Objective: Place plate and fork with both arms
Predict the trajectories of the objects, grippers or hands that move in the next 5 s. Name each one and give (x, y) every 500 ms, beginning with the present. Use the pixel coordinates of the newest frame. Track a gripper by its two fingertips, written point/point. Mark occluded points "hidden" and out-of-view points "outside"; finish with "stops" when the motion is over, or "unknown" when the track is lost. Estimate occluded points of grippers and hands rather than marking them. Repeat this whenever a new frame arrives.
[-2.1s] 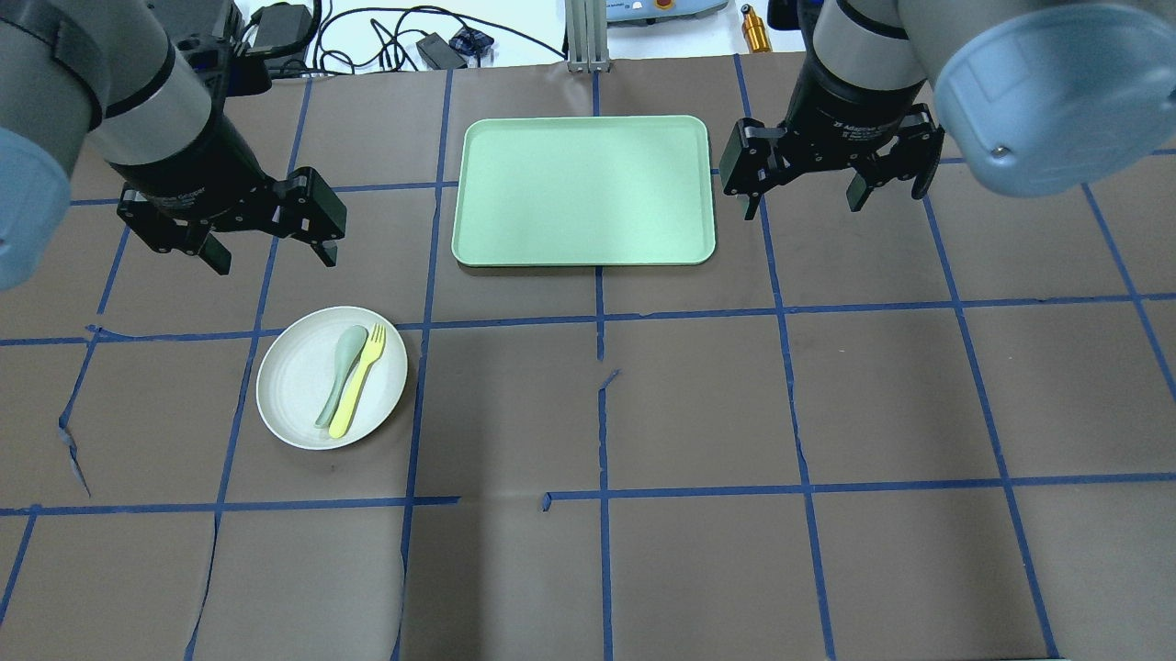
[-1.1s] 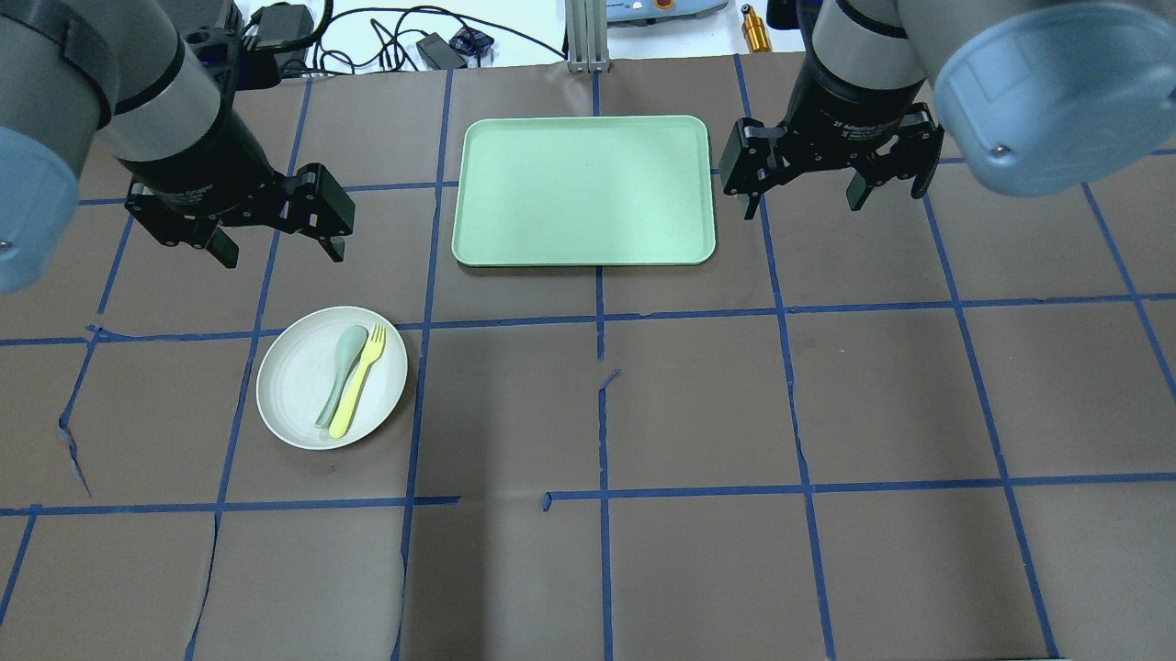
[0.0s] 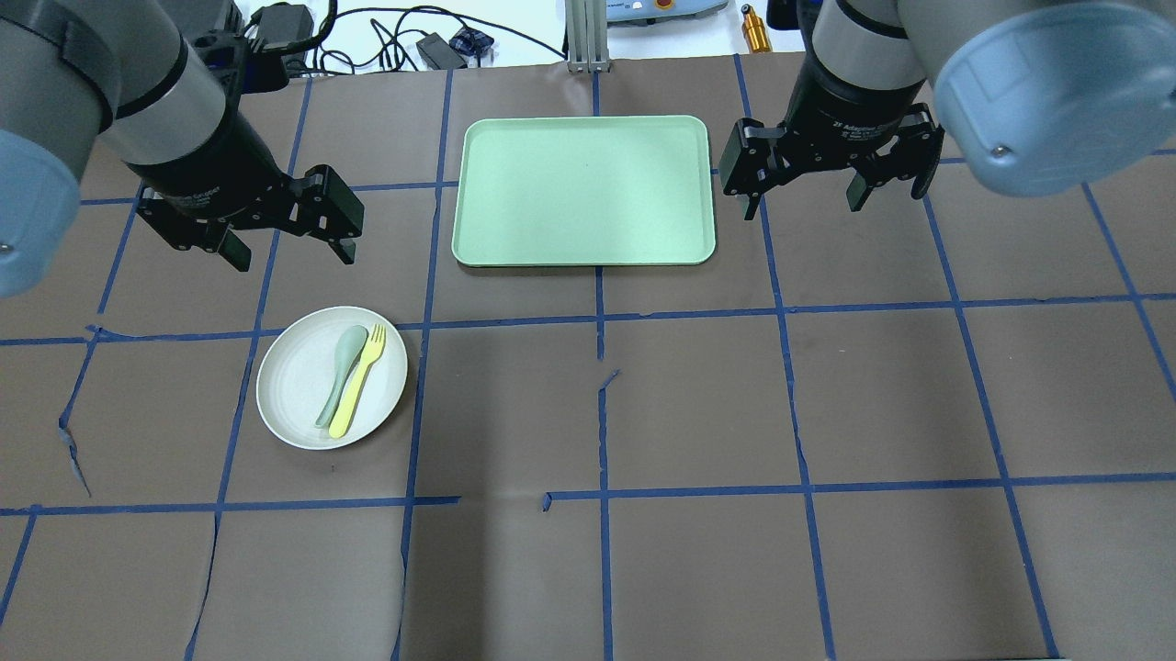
white round plate: (333, 376) (333, 376) (333, 376) (333, 376) (334, 379) (351, 363) (415, 274) (502, 190) (564, 167) (571, 174) (571, 174)
yellow plastic fork: (358, 380) (358, 380) (358, 380) (358, 380) (358, 384) (373, 372) (439, 281) (525, 196) (584, 174) (594, 182) (594, 182)
pale green spoon: (342, 373) (342, 373) (342, 373) (342, 373) (342, 377) (356, 367) (420, 280) (505, 202) (566, 179) (577, 187) (577, 187)
robot's left gripper: (252, 263)/(347, 254) (237, 287)/(321, 287) (214, 360)/(276, 365) (223, 380)/(275, 384) (259, 385)/(280, 385) (278, 366)/(281, 366) (342, 277)/(345, 276) (438, 193)/(441, 192) (499, 180)/(502, 179) (473, 183)/(501, 173) (381, 171)/(449, 159)

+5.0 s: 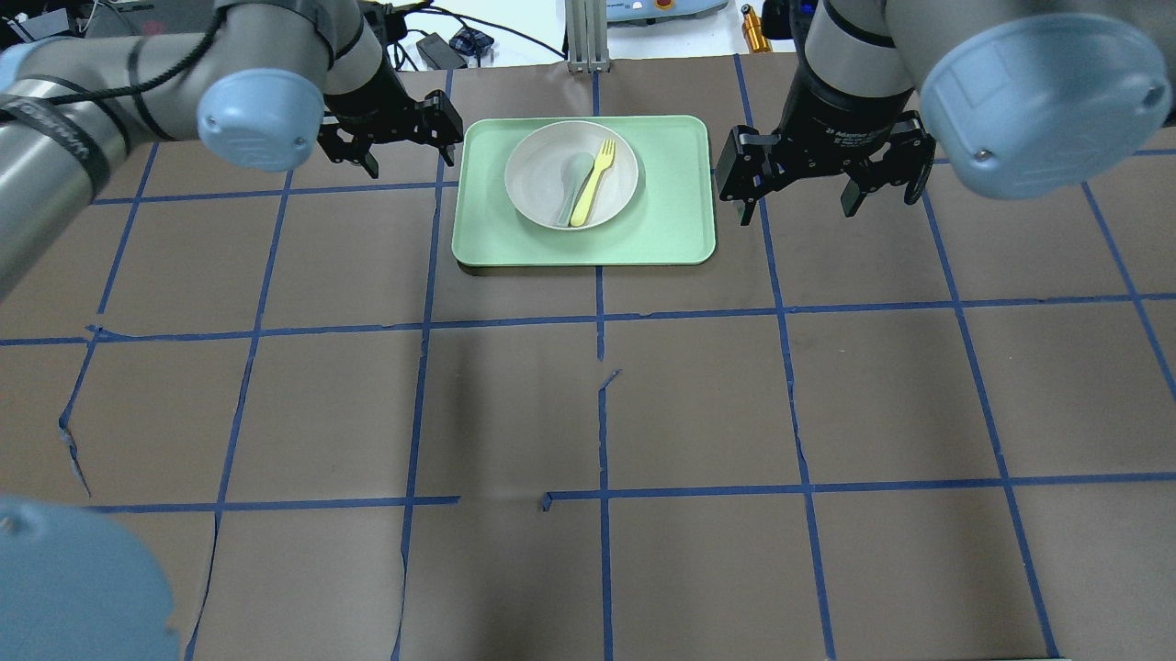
robot's left gripper: (375, 172)/(445, 159) (317, 199)/(406, 187) (311, 258)/(404, 245) stops
robot's right gripper: (744, 216)/(839, 210) (744, 216)/(838, 209) (716, 179)/(806, 176) (608, 108)/(684, 109) (568, 136)/(628, 149) (572, 176)/(613, 187) (569, 189)/(602, 197) (576, 192)/(598, 198) (577, 196)/(600, 201) (584, 202)/(598, 205) (589, 197)/(595, 198)

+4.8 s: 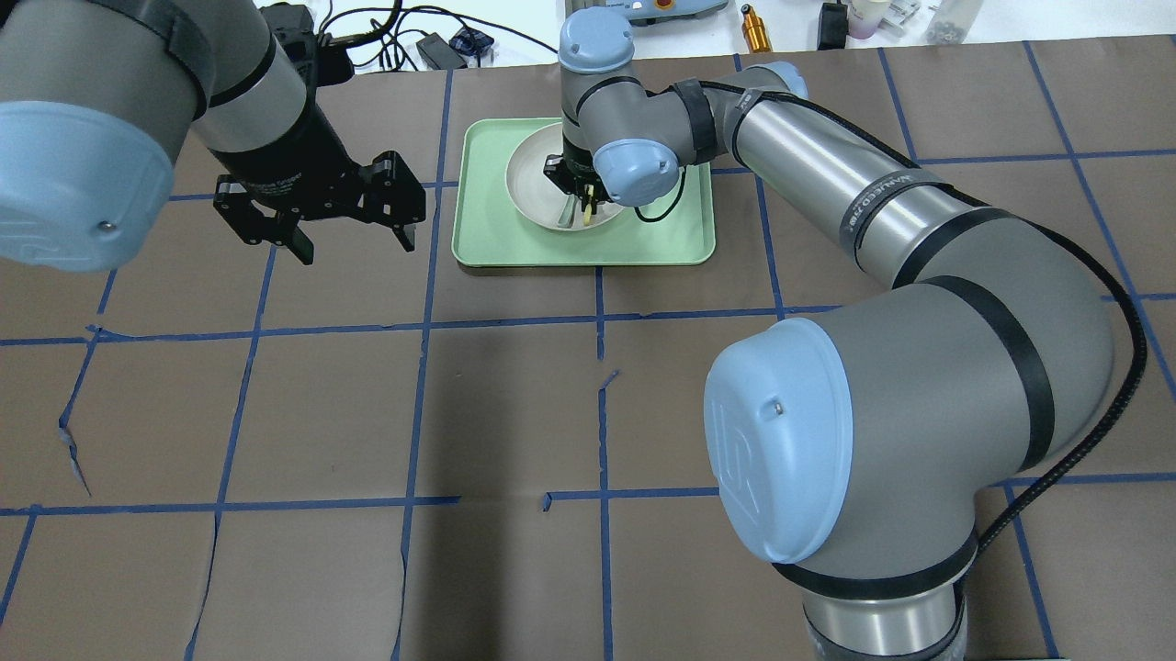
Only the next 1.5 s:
yellow plastic fork: (594, 180) (598, 162) (654, 167) (668, 184)
robot's right gripper: (589, 203)/(595, 205) (592, 185)/(598, 186) (654, 185)/(661, 185) (664, 205)/(693, 205)

